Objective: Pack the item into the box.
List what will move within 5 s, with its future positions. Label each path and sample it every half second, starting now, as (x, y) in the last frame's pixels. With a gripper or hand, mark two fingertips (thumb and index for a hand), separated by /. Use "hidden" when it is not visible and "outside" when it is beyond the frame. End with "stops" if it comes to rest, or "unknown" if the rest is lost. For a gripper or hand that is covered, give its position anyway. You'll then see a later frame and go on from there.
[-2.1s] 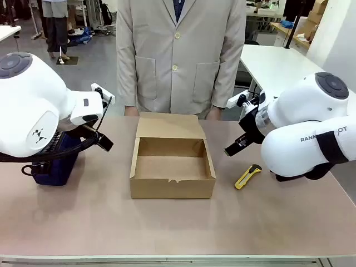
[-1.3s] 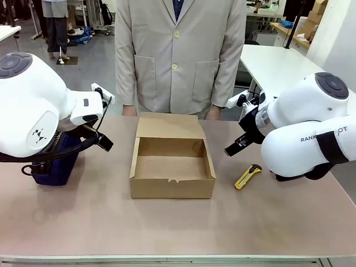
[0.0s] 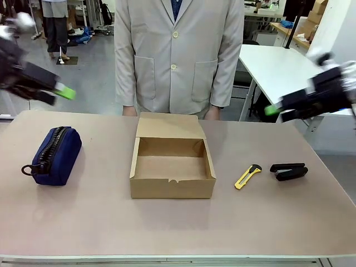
hand on the right: (204, 121)/(208, 129) (202, 119)/(206, 126) (208, 120)/(214, 127) (224, 130)/(237, 144) (228, 140)/(247, 157) (228, 140)/(246, 157) (227, 141)/(245, 158) stops
robot's left gripper: (68, 95)/(54, 101) outside outside outside stops
robot's right gripper: (283, 119)/(270, 110) outside outside outside outside (344, 117)/(354, 93) (306, 154)/(312, 149) (322, 167)/(354, 189) (290, 151)/(314, 177) (288, 153)/(311, 179) (266, 144)/(280, 169)

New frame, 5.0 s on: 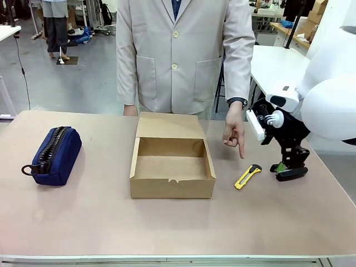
yellow utility knife: (248, 176) (248, 176) (248, 176) (248, 176) (248, 176) (248, 177) (247, 177) (247, 179) (249, 180) (269, 161) (278, 151)
hand on the left: (137, 121)/(133, 128) (137, 121)/(133, 128) (137, 121)/(133, 128) (137, 121)/(133, 128) (138, 121)/(133, 129) (138, 121)/(133, 129) (138, 121)/(134, 129) (140, 122)/(136, 129) (145, 121)/(141, 129) (150, 121)/(146, 129) (135, 122)/(131, 130)
hand on the right: (225, 141)/(243, 158) (225, 141)/(243, 157) (224, 141)/(241, 157) (224, 141)/(242, 158) (224, 142)/(241, 159) (224, 142)/(241, 159) (224, 142)/(242, 159) (226, 141)/(242, 157) (228, 137)/(241, 150) (218, 117)/(221, 123) (211, 120)/(214, 128)
robot's right gripper: (266, 144)/(280, 169) (266, 151)/(280, 175) (260, 161)/(272, 183) (254, 158)/(264, 180) (247, 165)/(256, 186) (245, 167)/(255, 188) (249, 178)/(252, 183) (250, 175)/(253, 181) (252, 177)/(255, 183) (268, 164)/(273, 171) (280, 147)/(285, 155)

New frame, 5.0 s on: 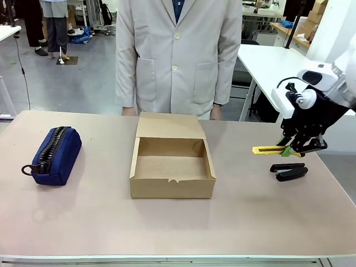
yellow utility knife: (278, 151) (219, 142) (179, 153) (173, 164) (171, 169) (171, 173) stops
hand on the right: (211, 120)/(214, 128) (207, 121)/(210, 129) (206, 122)/(209, 129) (207, 122)/(210, 130) (206, 123)/(209, 130) (204, 123)/(207, 131) (203, 123)/(207, 131) stops
robot's right gripper: (280, 147)/(285, 155) (230, 136)/(232, 144) (176, 153)/(177, 159) (175, 164)/(176, 170) (175, 158)/(178, 171) (176, 151)/(180, 172) (184, 136)/(187, 157) (188, 131)/(189, 151) (188, 131)/(189, 151) (197, 123)/(195, 140) (279, 115)/(274, 112)

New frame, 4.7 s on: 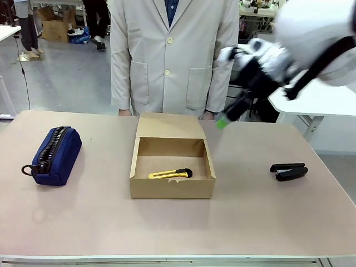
hand on the left: (132, 125)/(128, 131) (132, 125)/(128, 131) (133, 125)/(128, 132) (136, 122)/(132, 129) (144, 87)/(141, 96) (158, 71)/(152, 84) (168, 124)/(158, 139) (174, 132)/(164, 147) (172, 133)/(162, 147) (155, 124)/(148, 135) (139, 115)/(136, 122)
hand on the right: (201, 125)/(204, 132) (201, 125)/(204, 132) (201, 125)/(205, 132) (200, 121)/(204, 130) (204, 87)/(205, 100) (199, 71)/(203, 89) (182, 124)/(195, 140) (180, 132)/(191, 147) (178, 131)/(189, 146) (193, 125)/(200, 136) (209, 118)/(212, 126)
robot's left gripper: outside outside outside outside outside outside outside outside (34, 83)/(45, 112) (94, 107)/(95, 134) (121, 113)/(117, 138)
robot's right gripper: (224, 116)/(217, 126) (316, 115)/(318, 102) (333, 115)/(338, 95) (334, 113)/(341, 94) (334, 114)/(340, 95) (334, 114)/(340, 95) (334, 114)/(340, 95) (334, 114)/(340, 95) (296, 123)/(298, 104) (255, 123)/(252, 106) (239, 129)/(235, 111)

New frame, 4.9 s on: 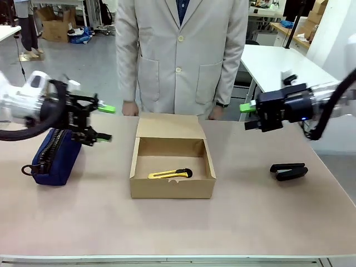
cardboard box with hinged lid: (172, 157) (172, 157) (172, 157) (172, 157) (172, 157) (172, 157) (172, 155) (172, 149) (172, 142) stops
hand on the left: (137, 115)/(134, 122) (146, 115)/(142, 123) (147, 114)/(142, 122) (139, 116)/(134, 124) (134, 119)/(130, 126) (136, 119)/(131, 126) (142, 118)/(137, 125) (142, 117)/(138, 124) stops
hand on the right: (209, 118)/(212, 126) (209, 118)/(212, 126) (207, 117)/(211, 125) (200, 117)/(204, 125) (198, 118)/(201, 126) (201, 118)/(204, 126) (208, 118)/(211, 126) (209, 118)/(212, 126) (210, 118)/(213, 126) stops
robot's left gripper: (110, 110)/(108, 136) (137, 119)/(131, 142) (138, 120)/(132, 143) (143, 115)/(138, 136) (149, 118)/(145, 138) (153, 123)/(151, 134) (154, 125)/(153, 134) (154, 121)/(153, 129) (154, 115)/(152, 122) stops
robot's right gripper: (246, 126)/(242, 109) (217, 139)/(210, 123) (216, 141)/(208, 125) (205, 142)/(198, 126) (196, 141)/(190, 124) (192, 136)/(190, 123) (191, 133)/(189, 124) (191, 129)/(189, 120) (194, 123)/(192, 115) stops

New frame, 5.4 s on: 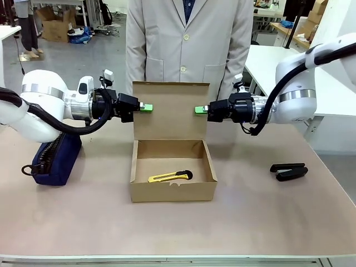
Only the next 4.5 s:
cardboard box with hinged lid: (172, 143) (173, 147) (172, 154) (172, 157) (173, 161) (173, 165) (174, 171) (174, 177) stops
hand on the left: (145, 117)/(141, 124) (145, 117)/(141, 124) (145, 117)/(141, 124) (145, 116)/(141, 123) (147, 116)/(142, 123) (148, 117)/(144, 124) (148, 117)/(143, 125) (146, 118)/(141, 125) (140, 120)/(135, 127) (135, 121)/(130, 128)
hand on the right: (211, 120)/(215, 127) (211, 120)/(215, 127) (211, 120)/(215, 127) (211, 120)/(215, 127) (211, 120)/(215, 127) (211, 120)/(215, 127) (210, 120)/(214, 128) (208, 121)/(212, 128) (204, 120)/(208, 128) (201, 120)/(205, 128)
robot's left gripper: (153, 108)/(152, 114) (150, 118)/(151, 120) (141, 122)/(144, 123) (141, 125)/(144, 127) (138, 128)/(143, 130) (131, 130)/(138, 131) (102, 137)/(115, 135) (115, 122)/(124, 123) (124, 124)/(132, 125) (136, 146)/(140, 136)
robot's right gripper: (194, 115)/(195, 110) (196, 112)/(198, 110) (197, 123)/(199, 124) (197, 126)/(199, 127) (199, 129)/(205, 132) (205, 130)/(212, 134) (227, 129)/(234, 131) (211, 121)/(215, 120) (205, 125)/(208, 124) (201, 136)/(205, 145)

